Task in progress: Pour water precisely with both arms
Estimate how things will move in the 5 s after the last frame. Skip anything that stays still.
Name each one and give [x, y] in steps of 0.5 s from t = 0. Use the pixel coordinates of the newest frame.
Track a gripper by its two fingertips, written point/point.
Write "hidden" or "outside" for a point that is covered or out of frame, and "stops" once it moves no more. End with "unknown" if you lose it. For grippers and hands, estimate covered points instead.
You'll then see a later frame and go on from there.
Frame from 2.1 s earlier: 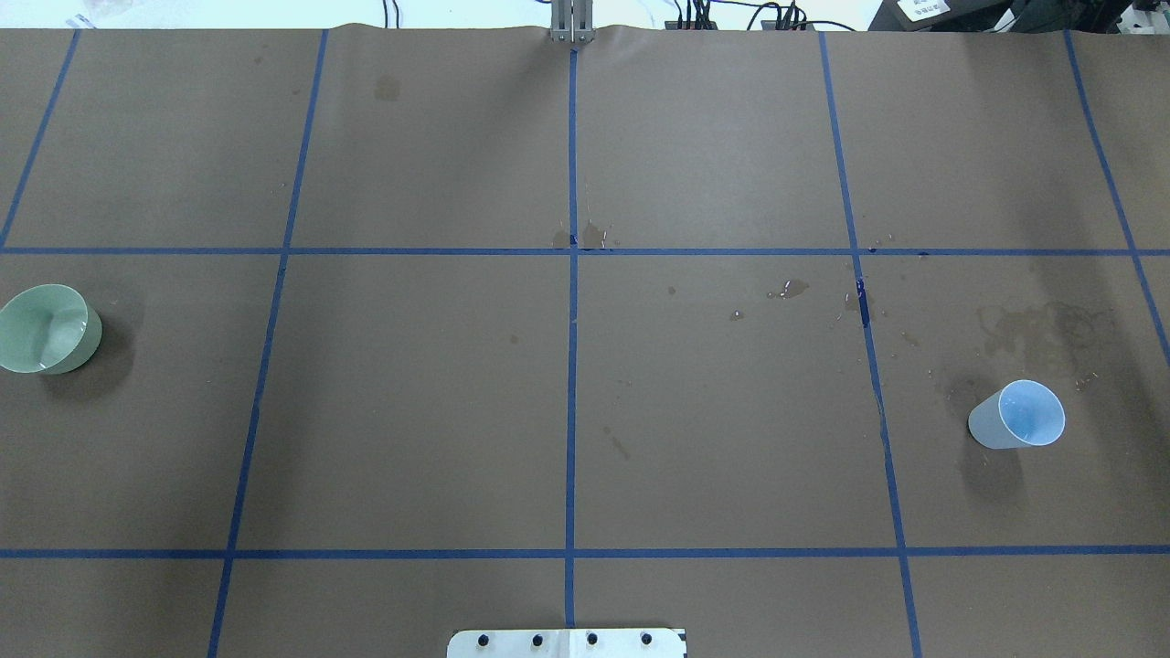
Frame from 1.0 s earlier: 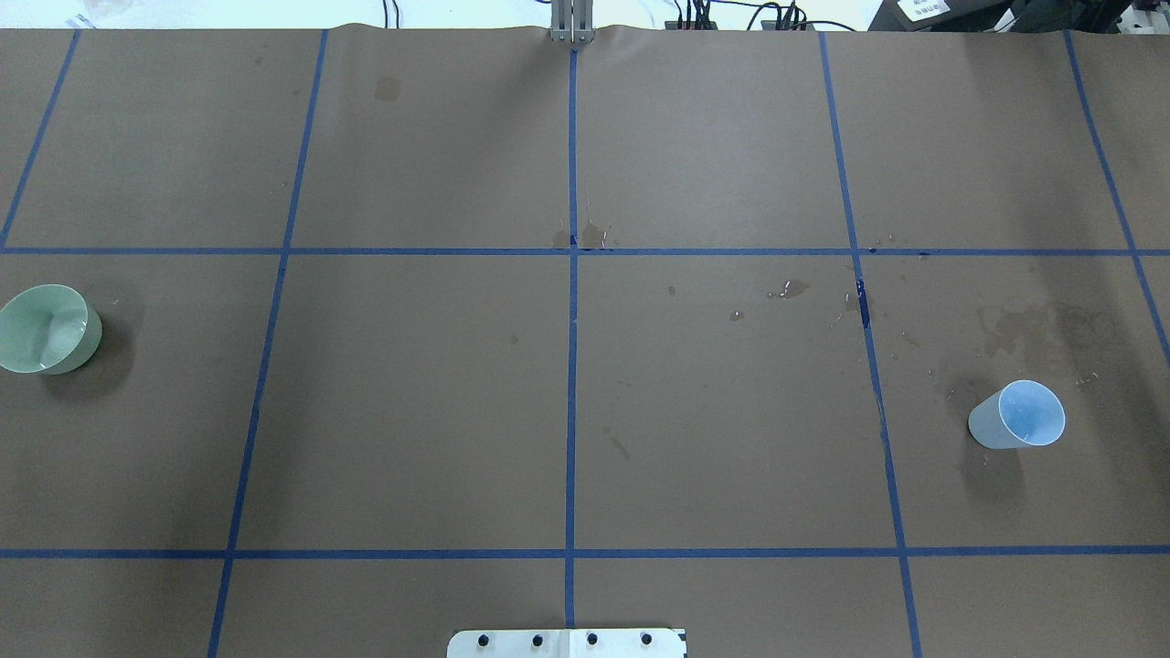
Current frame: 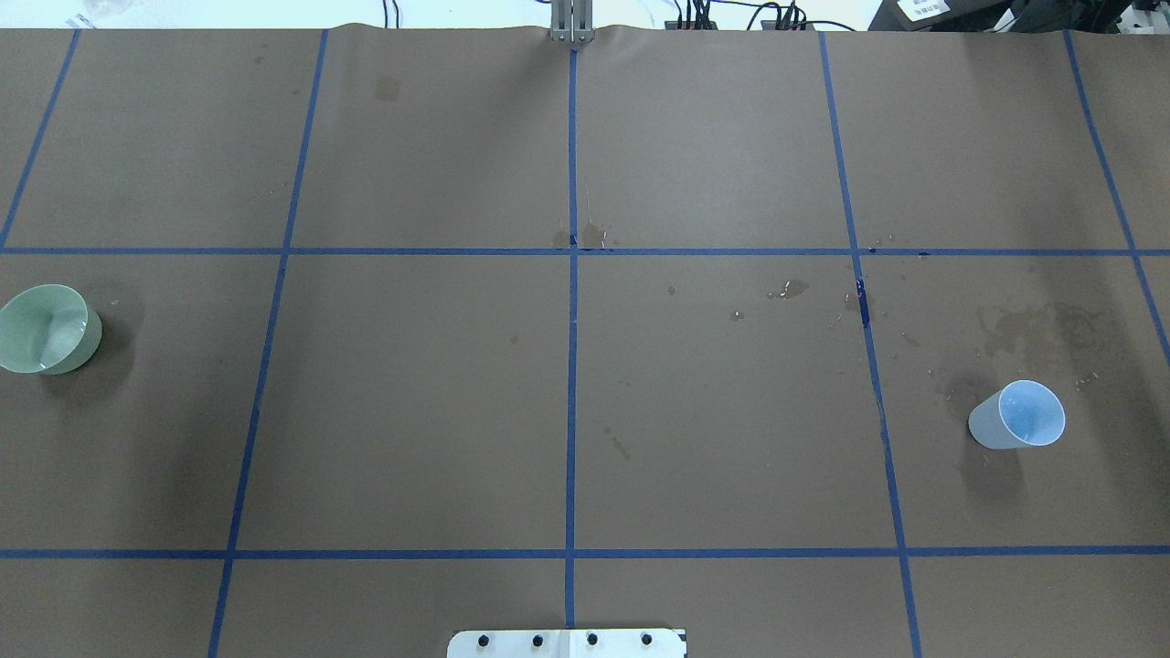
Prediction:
pale green bowl: [48, 331] [48, 331] [48, 331] [48, 331] [43, 333] [39, 334] [35, 336] [60, 299] [170, 208] [383, 229] [506, 256]
robot's left gripper: outside outside outside/[44, 285] outside/[32, 312] outside/[15, 332] outside/[2, 338] outside [14, 312]/[16, 312] [103, 207]/[106, 206] [354, 243]/[356, 242] [512, 281]/[514, 280]

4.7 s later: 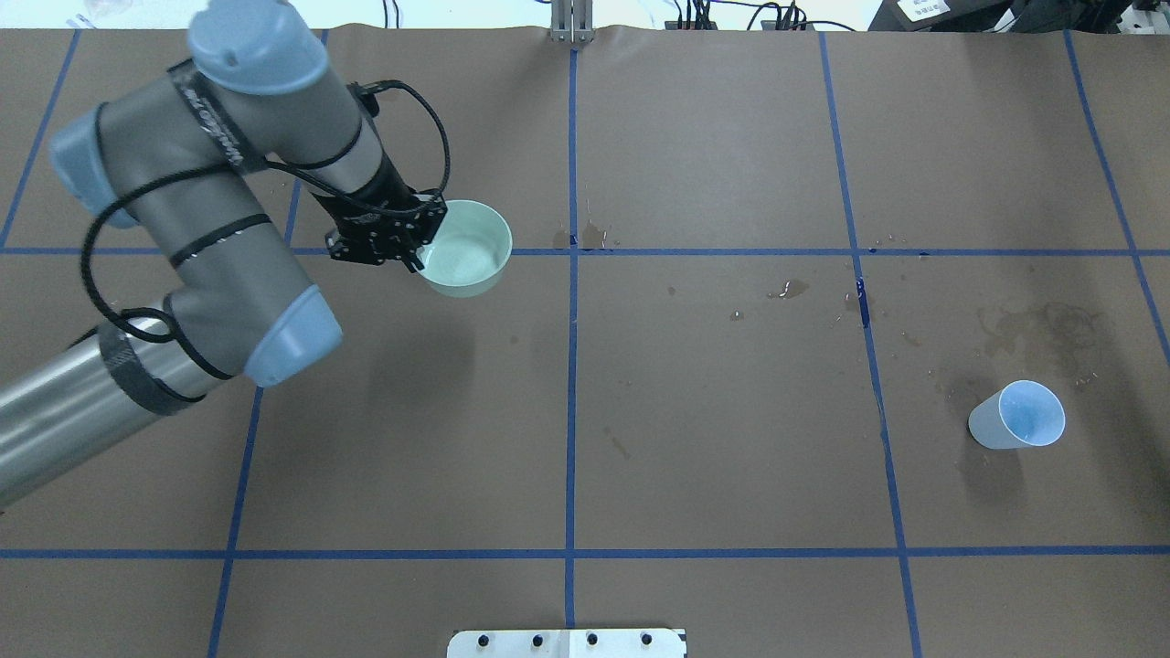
pale green bowl: [463, 249] [528, 260] [588, 270] [576, 269] stops
robot's left gripper: [415, 262]/[417, 261] [539, 285]/[541, 284] [547, 286]/[549, 285] [536, 284]/[537, 283] [517, 291]/[550, 273] [474, 243]/[537, 207] [416, 230]/[487, 197] [404, 226]/[474, 194] [400, 225]/[470, 193] stops
robot's right gripper: outside outside outside outside outside outside [1156, 302]/outside [1106, 365]/outside [1036, 421]/[1139, 443] [996, 447]/[1089, 470] [978, 453]/[1062, 477]

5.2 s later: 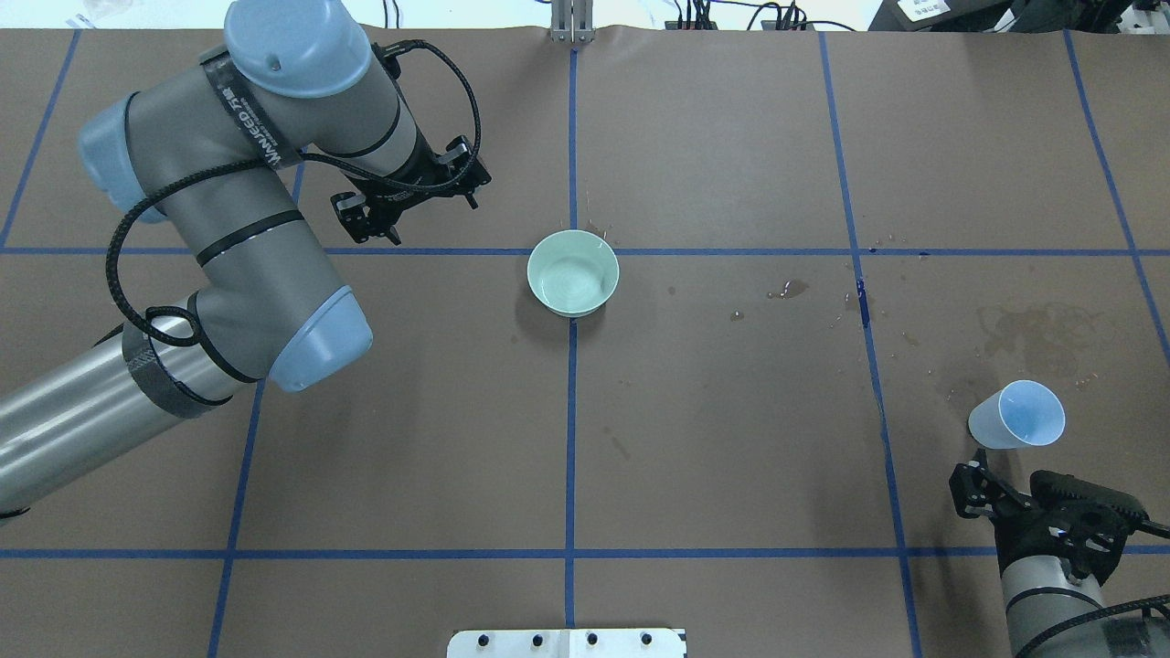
robot's right gripper: [981, 452]/[1063, 476] [985, 442]/[1065, 467] [971, 440]/[1050, 463] [977, 429]/[1055, 453] [977, 414]/[1054, 439] [984, 404]/[1061, 430] [985, 403]/[1062, 429] [986, 405]/[1063, 430] [982, 401]/[1059, 427] [975, 396]/[1051, 421] [979, 393]/[1053, 418]

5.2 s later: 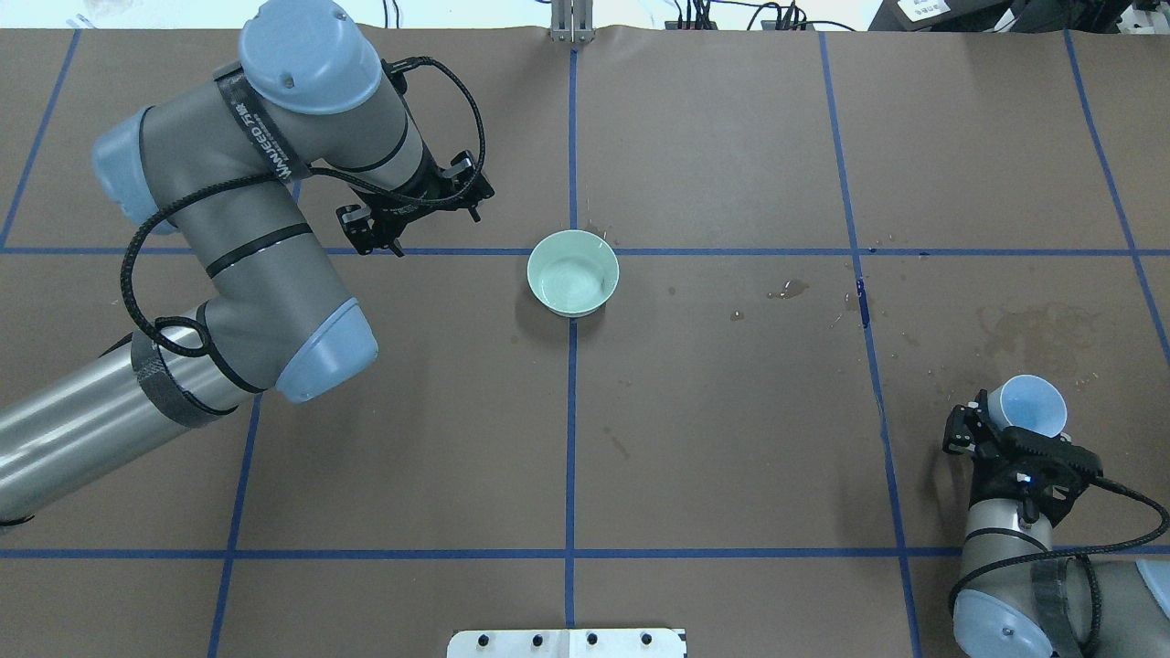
light blue cup: [1018, 409] [1023, 374] [976, 319] [901, 266] [762, 245] [695, 257] [660, 270] [633, 283] [625, 304] [615, 308] [604, 302]
robot's left gripper: [402, 246]/[471, 215] [402, 246]/[472, 215] [402, 246]/[472, 215] [402, 241]/[472, 210] [371, 215]/[445, 193] [294, 189]/[370, 183] [233, 173]/[310, 176] [209, 169]/[287, 174] [200, 169]/[278, 174] stops
robot's right gripper: [982, 392]/[1053, 415] [992, 365]/[1053, 384] [938, 318]/[997, 325] [857, 277]/[915, 260] [724, 265]/[771, 237] [672, 283]/[714, 249] [639, 297]/[679, 262] [611, 303]/[650, 267] [608, 325]/[646, 288] [600, 324]/[637, 287] [580, 315]/[618, 280]

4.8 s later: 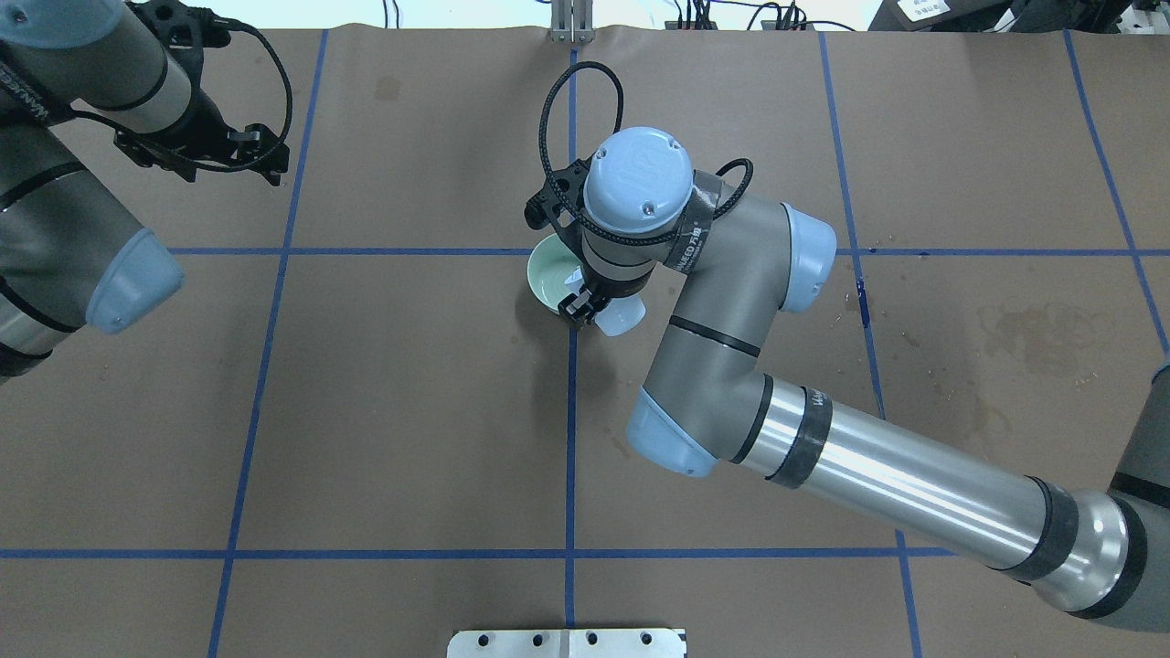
light blue cup: [605, 302] [602, 302] [601, 300] [599, 293] [607, 253] [729, 213] [917, 224] [999, 273] [1038, 323] [1068, 360] [1087, 376]
robot's right gripper: [586, 316]/[624, 281] [583, 319]/[621, 284] [590, 327]/[627, 291] [578, 311]/[617, 276] [584, 269]/[626, 239] [683, 218]/[735, 202] [895, 228]/[954, 227] [964, 272]/[1023, 282] [998, 317]/[1056, 328] [1030, 348]/[1088, 360] [1049, 362]/[1108, 373]

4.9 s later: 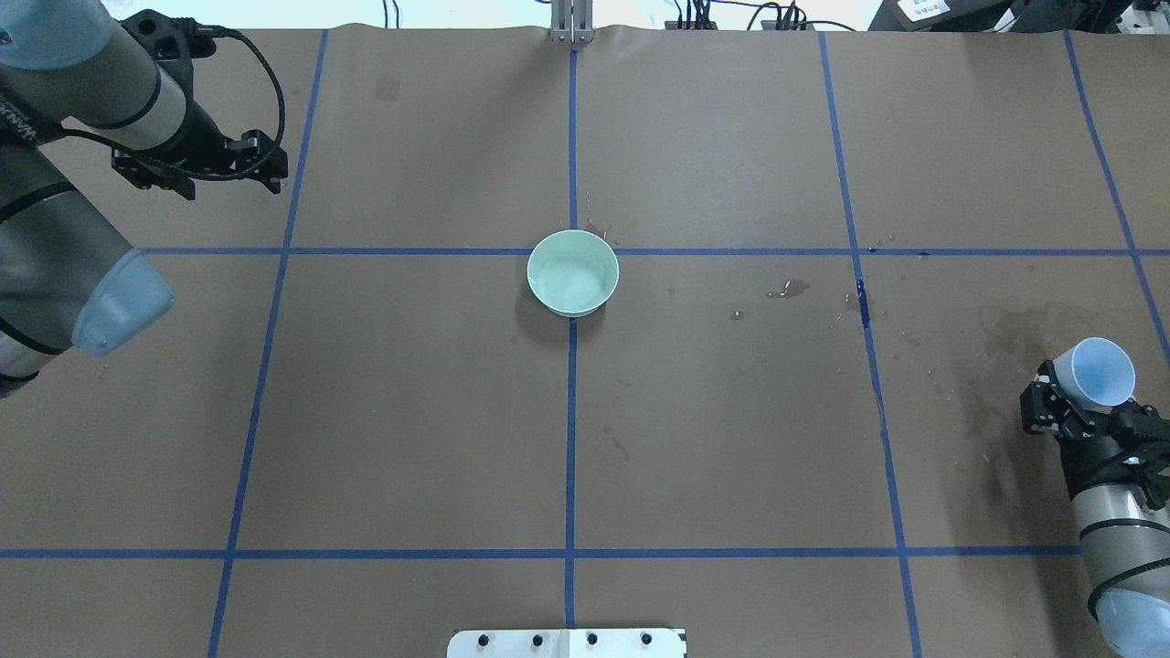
light blue cup: [1086, 375] [1094, 383] [1092, 396] [1099, 406] [1092, 411] stops
robot's left gripper: [196, 190]/[274, 186] [195, 191]/[273, 186] [192, 192]/[271, 188] [189, 194]/[268, 190] [189, 194]/[268, 190] [189, 194]/[268, 190] [189, 195]/[268, 190] [190, 194]/[269, 189] [190, 193]/[269, 188] [191, 193]/[270, 188] [253, 210]/[330, 203]
robot's right gripper: [1047, 361]/[1105, 373] [1054, 368]/[1113, 379] [1053, 384]/[1112, 393] [1059, 393]/[1118, 401] [1053, 396]/[1131, 407] [1058, 394]/[1135, 405] [1069, 389]/[1148, 400] [1085, 381]/[1168, 390] [1105, 340]/outside [1136, 289]/outside [1163, 261]/outside

